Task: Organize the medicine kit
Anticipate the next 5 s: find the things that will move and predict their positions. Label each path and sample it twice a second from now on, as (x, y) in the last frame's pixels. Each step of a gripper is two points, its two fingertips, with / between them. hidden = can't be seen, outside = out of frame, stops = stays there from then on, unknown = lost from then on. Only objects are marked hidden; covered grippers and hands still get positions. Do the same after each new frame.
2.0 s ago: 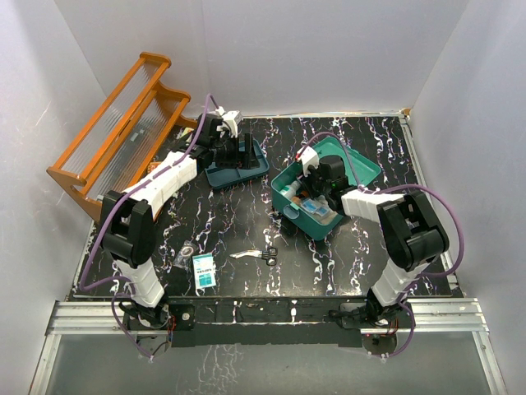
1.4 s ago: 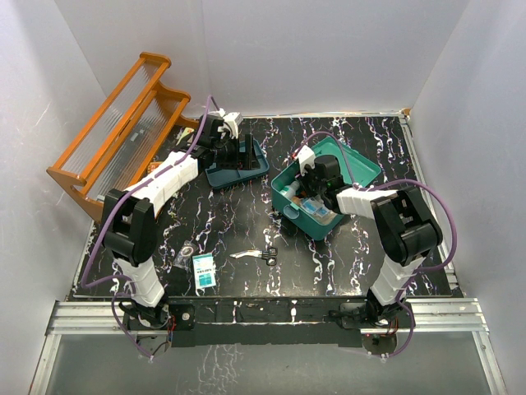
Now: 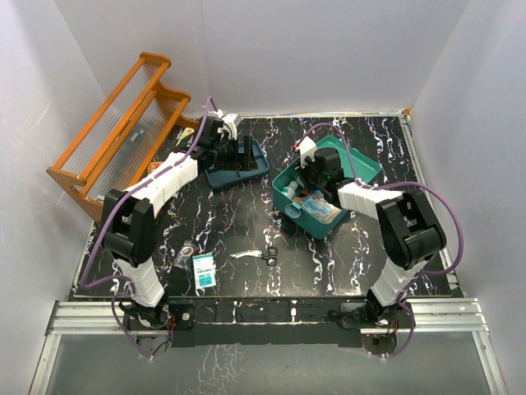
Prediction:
small clear plastic bag: (186, 254) (186, 254) (186, 254) (186, 254) (186, 254) (186, 254) (186, 254) (185, 255) (186, 241) (215, 179) (290, 187)
robot's left gripper: (236, 166)/(257, 167) (235, 167)/(256, 167) (216, 159)/(241, 158) (184, 166)/(214, 160) (176, 218)/(199, 205) (178, 249)/(190, 241) (178, 252)/(186, 247) (180, 255)/(186, 251) (183, 243)/(185, 243) (209, 182)/(210, 181) (272, 164)/(274, 164)
robot's right gripper: (301, 177)/(305, 174) (300, 181)/(303, 178) (299, 155)/(309, 150) (292, 136)/(301, 134) (245, 177)/(255, 173) (246, 192)/(255, 188) (249, 195)/(257, 192) (250, 195)/(257, 192) (257, 187)/(264, 184) (293, 151)/(301, 151) (331, 146)/(341, 149)

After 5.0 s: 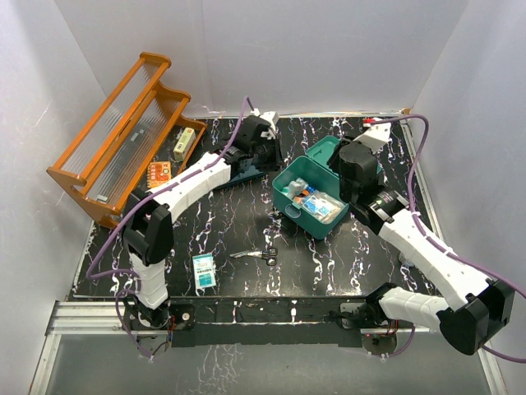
blue divided tray: (235, 163) (235, 163) (235, 163) (235, 163) (235, 163) (235, 163) (235, 163) (235, 163) (230, 178) (228, 187) (226, 190)
small clear plastic bag: (296, 188) (296, 188) (296, 188) (294, 190) (293, 191) (293, 188) (281, 158) (267, 151) (254, 162) (244, 173) (239, 182)
robot's left gripper: (282, 165)/(284, 165) (276, 165)/(281, 164) (241, 166)/(247, 165) (225, 172)/(232, 170) (218, 175)/(226, 173) (216, 175)/(225, 173) (195, 172)/(209, 167) (204, 183)/(210, 181) (204, 206)/(212, 202) (207, 223)/(219, 217) (197, 213)/(210, 206)
robot's right gripper: (339, 146)/(348, 149) (322, 152)/(336, 154) (304, 176)/(317, 179) (293, 182)/(303, 186) (297, 187)/(307, 191) (300, 178)/(304, 179) (283, 152)/(286, 153) (265, 149)/(268, 149) (252, 159)/(256, 159) (237, 180)/(241, 180) (240, 174)/(244, 176)

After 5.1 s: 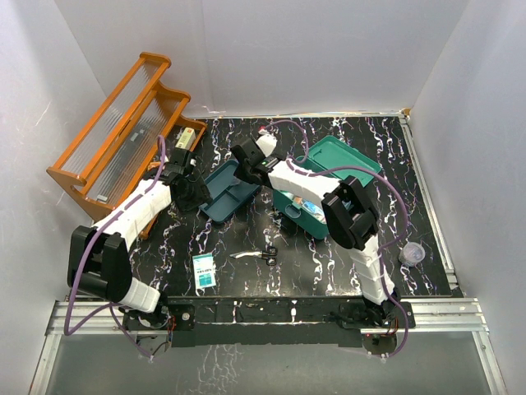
blue divided tray: (225, 190) (224, 191) (224, 191) (224, 191) (228, 193) (233, 196) stops
small clear plastic bag: (238, 184) (240, 192) (240, 192) (240, 192) (244, 191) (251, 189) stops
teal and white packet: (204, 271) (204, 271) (204, 271) (204, 271) (204, 271) (204, 271) (204, 271) (204, 271) (207, 270) (211, 265) (213, 243)
robot's left gripper: (195, 210)/(208, 203) (187, 200)/(204, 193) (186, 187)/(202, 181) (191, 189)/(201, 187) (197, 203)/(205, 201) (198, 210)/(210, 205) (158, 187)/(175, 180) (143, 187)/(162, 177) (140, 194)/(159, 183) (142, 197)/(162, 186) (147, 200)/(167, 190)
robot's right gripper: (239, 173)/(243, 175) (241, 179)/(251, 184) (242, 180)/(249, 182) (240, 187)/(249, 187) (238, 198)/(247, 196) (215, 241)/(226, 231) (209, 270)/(222, 257) (207, 270)/(221, 261) (214, 265)/(219, 262) (216, 264)/(218, 263) (216, 235)/(218, 235)

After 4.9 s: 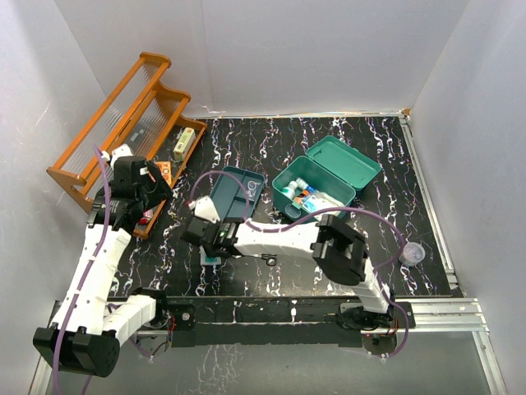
teal and white packet: (210, 250) (227, 216) (241, 205) (241, 209) (240, 213) stops
robot's left gripper: (146, 199)/(165, 188) (169, 201)/(186, 192) (179, 200)/(195, 191) (183, 201)/(198, 192) (183, 201)/(198, 193) (183, 201)/(199, 193) (188, 203)/(200, 197) (193, 204)/(205, 199) (194, 202)/(207, 196) (191, 199)/(206, 193) (188, 194)/(205, 188)
robot's right gripper: (215, 245)/(217, 245) (237, 207)/(239, 206) (244, 204)/(246, 204) (242, 207)/(244, 206) (244, 212)/(246, 212) (240, 205)/(247, 204) (236, 211)/(242, 210) (240, 216)/(245, 215) (240, 211)/(254, 207) (249, 241)/(269, 231) (256, 241)/(264, 235)

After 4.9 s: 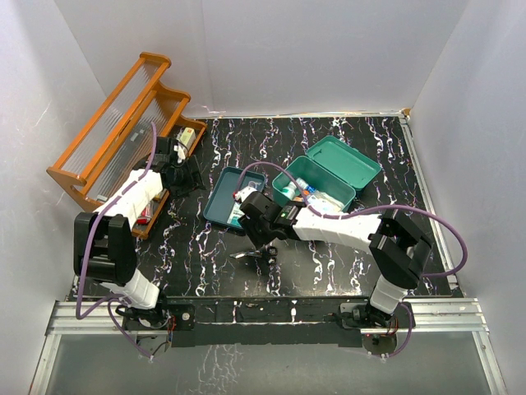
black-handled scissors: (256, 255) (256, 255) (256, 255) (258, 256) (260, 257) (258, 252) (258, 250) (261, 248) (257, 236) (237, 206) (226, 207)
robot's left gripper: (189, 194)/(205, 188) (188, 197)/(204, 190) (187, 198)/(204, 191) (187, 197)/(204, 190) (187, 197)/(204, 190) (190, 200)/(208, 193) (203, 201)/(213, 197) (208, 204)/(215, 202) (212, 209)/(215, 208) (215, 224)/(218, 222) (200, 218)/(209, 213)
robot's right gripper: (255, 241)/(264, 234) (260, 255)/(270, 243) (259, 257)/(264, 247) (260, 262)/(266, 250) (264, 261)/(268, 255) (261, 255)/(266, 250) (260, 254)/(265, 250) (264, 249)/(269, 244) (250, 217)/(256, 213) (235, 196)/(242, 196) (226, 206)/(233, 206)

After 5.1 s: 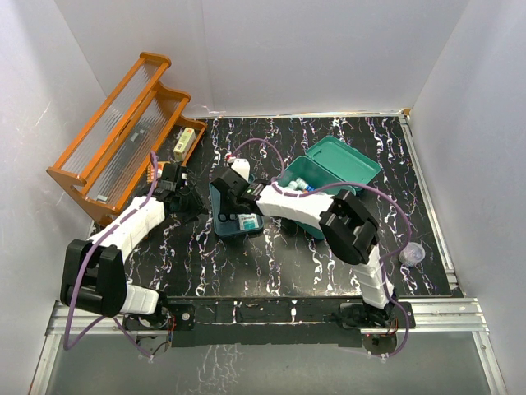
blue divided tray: (235, 207) (235, 207) (235, 207) (235, 207) (236, 207) (236, 207) (246, 197) (262, 180) (278, 163) (311, 155) (316, 184)
small clear plastic bag: hidden hidden hidden hidden hidden hidden hidden hidden hidden (310, 133) (307, 162)
teal and white packet: (247, 216) (247, 216) (247, 216) (247, 216) (248, 216) (249, 216) (260, 207) (279, 189) (297, 172) (334, 167) (341, 189)
black-handled scissors: (225, 209) (224, 211) (224, 211) (224, 211) (224, 211) (225, 211) (235, 203) (253, 189) (271, 176) (307, 171) (318, 200)
robot's left gripper: (198, 218)/(207, 212) (193, 216)/(203, 210) (192, 211)/(204, 205) (194, 212)/(206, 205) (193, 208)/(205, 202) (191, 208)/(203, 202) (184, 209)/(198, 202) (167, 185)/(185, 174) (154, 166)/(182, 156) (177, 157)/(205, 150) (190, 154)/(216, 148)
robot's right gripper: (225, 207)/(232, 207) (222, 211)/(232, 212) (229, 202)/(236, 202) (237, 211)/(246, 211) (238, 213)/(243, 212) (238, 209)/(241, 209) (238, 208)/(240, 207) (224, 178)/(226, 178) (270, 163)/(272, 162) (315, 168)/(317, 167) (317, 187)/(318, 185)

